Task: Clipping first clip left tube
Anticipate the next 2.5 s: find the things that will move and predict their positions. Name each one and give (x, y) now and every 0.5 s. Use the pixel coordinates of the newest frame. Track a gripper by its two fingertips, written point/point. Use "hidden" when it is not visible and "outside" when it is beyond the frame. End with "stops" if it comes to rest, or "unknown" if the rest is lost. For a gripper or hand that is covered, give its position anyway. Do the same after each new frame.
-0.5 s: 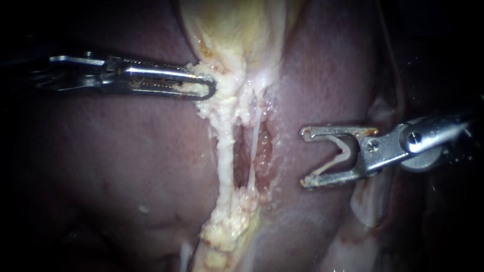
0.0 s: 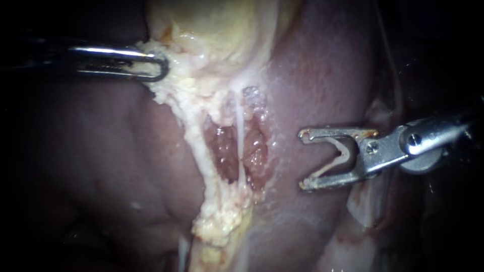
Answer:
white plastic clip: (327, 159) (273, 167) (236, 167) (211, 192) (200, 222) (200, 221)
thick white duct: (202, 156) (201, 156) (200, 156) (191, 156) (189, 165) (190, 167)
right gripper: (299, 135)/(301, 185) (248, 144)/(247, 195) (215, 144)/(210, 191) (193, 167)/(185, 218) (172, 203)/(178, 250) (172, 213)/(173, 233)

